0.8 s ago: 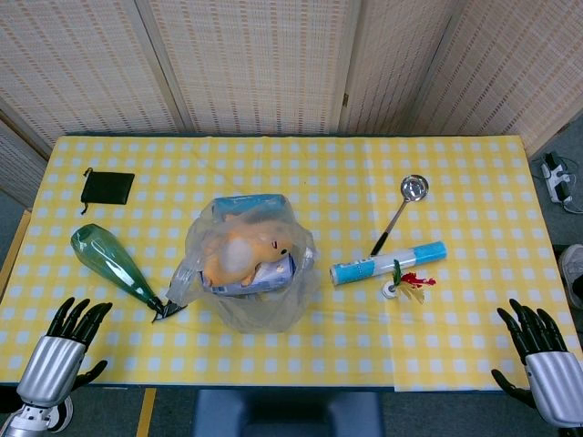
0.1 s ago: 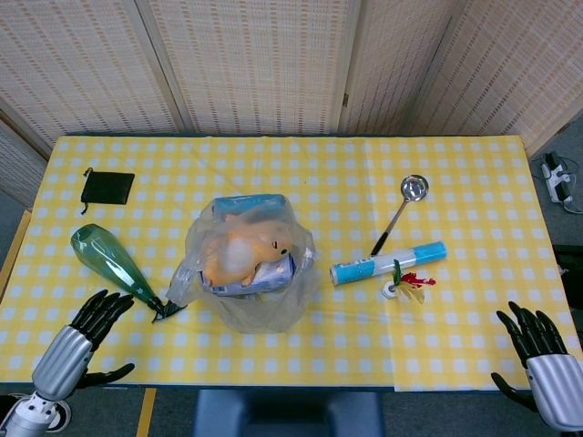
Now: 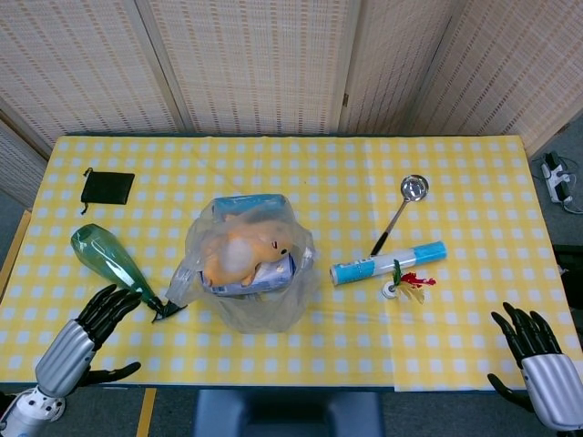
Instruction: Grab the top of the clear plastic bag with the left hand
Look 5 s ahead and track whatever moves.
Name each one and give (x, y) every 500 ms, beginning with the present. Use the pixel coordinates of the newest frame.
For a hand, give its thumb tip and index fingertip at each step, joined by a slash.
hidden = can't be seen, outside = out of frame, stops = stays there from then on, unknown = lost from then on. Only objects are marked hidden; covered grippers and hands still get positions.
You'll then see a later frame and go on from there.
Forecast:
clear plastic bag with plush toy and packets: (251, 262) (251, 262) (251, 262) (252, 262) (252, 262) (252, 262) (251, 262) (257, 263) (265, 267) (270, 270) (271, 273)
left robot hand: (139, 364)/(140, 300) (159, 342)/(160, 273) (186, 342)/(195, 271) (213, 346)/(230, 273) (230, 350)/(251, 277) (243, 347)/(268, 273) (265, 350)/(286, 270) (291, 353)/(312, 273) (312, 353)/(337, 279) (322, 361)/(351, 290) (328, 372)/(355, 303)
right robot hand: (488, 375)/(492, 313) (491, 374)/(494, 312) (493, 373)/(498, 311) (495, 372)/(501, 309) (495, 370)/(501, 307) (498, 368)/(505, 306) (501, 368)/(509, 305) (505, 368)/(516, 305) (511, 368)/(524, 304) (515, 368)/(529, 304) (519, 367)/(534, 304)

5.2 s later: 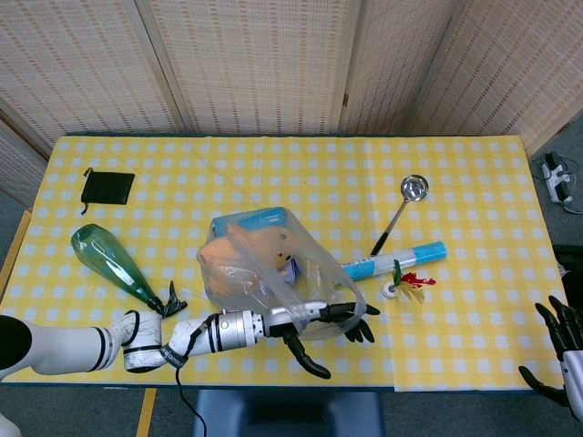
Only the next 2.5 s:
clear plastic bag with plush toy and packets: (271, 274) (272, 278) (270, 278) (261, 270) (254, 266) (264, 266)
left robot hand: (330, 376)/(356, 308) (323, 395)/(343, 371) (321, 380)/(343, 363) (312, 321)/(303, 316) (278, 277)/(280, 266) (258, 231)/(261, 218)
right robot hand: (520, 367)/(536, 304) (519, 367)/(535, 303) (517, 368)/(533, 304) (515, 367)/(528, 304) (511, 367)/(523, 304) (511, 367)/(522, 303)

